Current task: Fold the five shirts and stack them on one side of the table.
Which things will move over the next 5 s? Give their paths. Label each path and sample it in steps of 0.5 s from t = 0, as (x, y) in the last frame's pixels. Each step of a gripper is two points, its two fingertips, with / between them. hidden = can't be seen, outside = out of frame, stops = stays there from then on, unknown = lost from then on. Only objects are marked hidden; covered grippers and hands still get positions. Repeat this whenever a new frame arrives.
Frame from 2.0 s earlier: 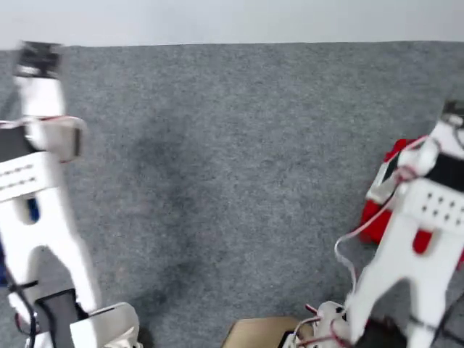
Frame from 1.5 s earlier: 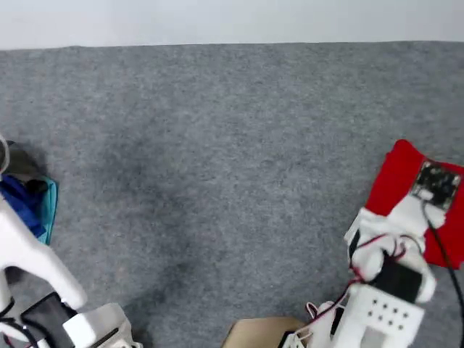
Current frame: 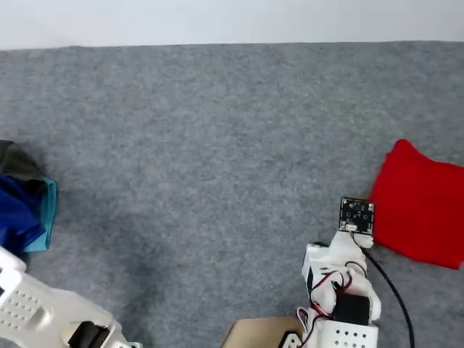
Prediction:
olive green printed T-shirt: (4, 181) (4, 181) (4, 181) (4, 199) (14, 207) (14, 207) (14, 207) (14, 207) (14, 205) (14, 198) (26, 192)
royal blue T-shirt: (11, 225) (11, 223) (11, 223) (18, 231) (38, 236) (38, 236) (38, 236) (38, 236) (37, 237) (34, 238) (33, 237)
turquoise patterned shirt: (29, 214) (29, 214) (29, 214) (38, 221) (54, 226) (54, 226) (54, 226) (54, 226) (54, 226) (54, 226) (50, 225)
red folded shirt: (422, 206) (422, 206) (422, 206) (429, 206) (446, 210) stops
grey felt table mat: (232, 196) (232, 196) (232, 196) (241, 197) (260, 202) stops
left gripper: outside outside outside (144, 105)/(132, 100) (190, 110)/(180, 104) (245, 142)/(237, 135) (132, 125)/(120, 121) (17, 212)/(4, 210) (15, 227)/(3, 224) (19, 231)/(7, 228) outside

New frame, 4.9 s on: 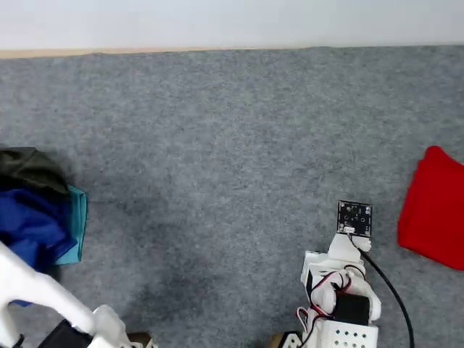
olive green printed T-shirt: (11, 190) (88, 199) (140, 205) stops
royal blue T-shirt: (30, 238) (41, 234) (47, 232) stops
turquoise patterned shirt: (54, 226) (32, 219) (18, 214) (18, 214) hidden hidden (18, 214) (18, 214) (18, 214) hidden (18, 214)
left gripper: outside outside (181, 25)/(129, 28) (143, 69)/(97, 75) (77, 142)/(41, 142) (75, 191)/(40, 187) (79, 221)/(49, 216) (77, 207)/(50, 203) (68, 201)/(42, 199) (59, 207)/(35, 206) (42, 213)/(25, 215)
right gripper: (320, 254)/(328, 255) (320, 254)/(328, 255) (320, 254)/(328, 255) (320, 254)/(328, 255) (320, 254)/(328, 255) (311, 253)/(320, 254) (304, 245)/(312, 245) (295, 229)/(304, 228) (281, 231)/(297, 225) (256, 245)/(273, 231) (219, 264)/(232, 241)

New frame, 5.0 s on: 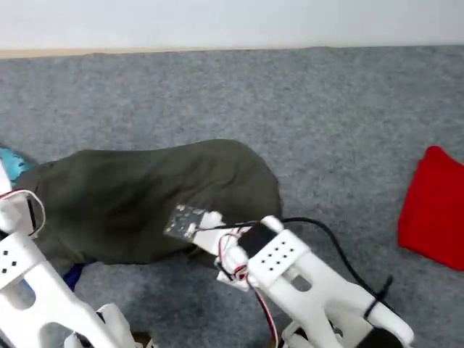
olive green printed T-shirt: (144, 204) (144, 204) (144, 204) (145, 203) (168, 200) (212, 198) (212, 199) (212, 199) (212, 199) (212, 199) (215, 196)
royal blue T-shirt: (47, 232) (47, 232) (47, 232) (55, 230) (68, 226) stops
left gripper: (42, 213)/(25, 215) (43, 216)/(26, 217) (44, 217)/(29, 219) (46, 211)/(35, 212) (79, 203)/(71, 201) (130, 219)/(117, 210) (138, 254)/(118, 235) (144, 273)/(125, 251) (141, 269)/(127, 254) (138, 265)/(130, 257) (134, 252)/(128, 246)
right gripper: (219, 264)/(232, 241) (207, 258)/(215, 244) (204, 251)/(209, 243) (233, 222)/(238, 216) (289, 182)/(294, 177) (333, 168)/(339, 163) (331, 180)/(337, 175) stops

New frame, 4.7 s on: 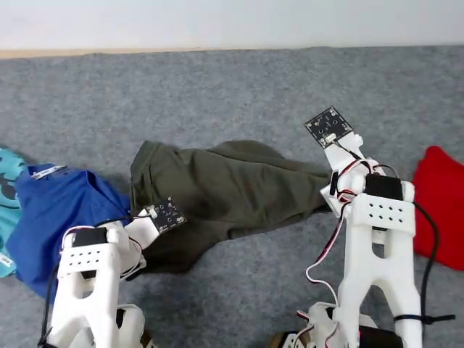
olive green printed T-shirt: (212, 199) (216, 194) (221, 189) (227, 166) (204, 118) (187, 119) (160, 167) (178, 182) (199, 196) (216, 207) (216, 207)
left gripper: (136, 264)/(130, 258) (133, 243)/(127, 237) (129, 223)/(123, 217) (102, 147)/(95, 143) (47, 26)/(39, 26) (9, 5)/(2, 5) (0, 30)/(0, 32) (45, 70)/(42, 69) (92, 115)/(87, 112) (130, 151)/(123, 146) (130, 151)/(123, 146)
right gripper: (331, 186)/(336, 181) (333, 181)/(339, 176) (336, 176)/(341, 171) (347, 143)/(353, 138) (369, 85)/(377, 80) (374, 98)/(382, 94) (339, 155)/(347, 150) (318, 167)/(328, 159) (296, 180)/(308, 168) (274, 192)/(288, 178) (251, 205)/(261, 190)

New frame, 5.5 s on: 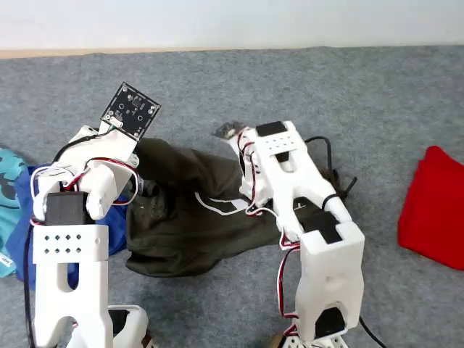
olive green printed T-shirt: (216, 207) (211, 190) (208, 171) (207, 169) (205, 198) (211, 206) (214, 208) stops
left gripper: (130, 151)/(123, 146) (102, 101)/(94, 97) (76, 57)/(69, 54) (78, 69)/(71, 65) (101, 121)/(94, 116) (117, 147)/(110, 142) (120, 153)/(112, 148) (122, 158)/(115, 152) stops
right gripper: (254, 196)/(258, 190) (284, 151)/(290, 146) (323, 112)/(329, 106) (339, 126)/(346, 120) (287, 186)/(294, 178) (265, 223)/(274, 210) (257, 229)/(268, 214) (251, 235)/(262, 220) (252, 240)/(260, 229) (254, 235)/(260, 227) (254, 228)/(260, 219)

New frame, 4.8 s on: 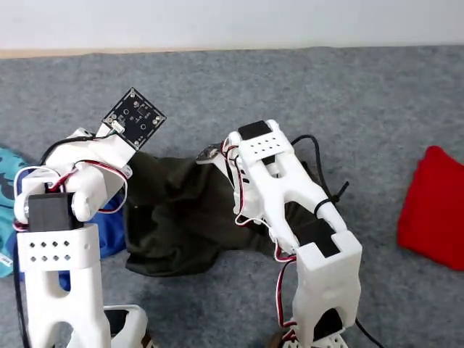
olive green printed T-shirt: (215, 208) (216, 210) (216, 210) (215, 209) (215, 207) (218, 203) (216, 203) (207, 181) (194, 128) (206, 128) (204, 198)
left gripper: (122, 158)/(115, 152) (122, 158)/(115, 152) (123, 160)/(115, 154) (123, 161)/(116, 155) (123, 161)/(116, 155) (123, 161)/(116, 155) (118, 153)/(110, 147) (84, 96)/(76, 92) (31, 0)/(21, 0) (3, 11)/(0, 11) (0, 63)/(0, 66)
right gripper: (254, 228)/(260, 220) (254, 228)/(261, 217) (252, 229)/(257, 221) (248, 224)/(253, 217) (247, 199)/(252, 192) (256, 160)/(261, 154) (260, 159)/(265, 152) (286, 106)/(293, 100) (359, 50)/(367, 46) (451, 75)/(460, 70) (448, 128)/(459, 125)

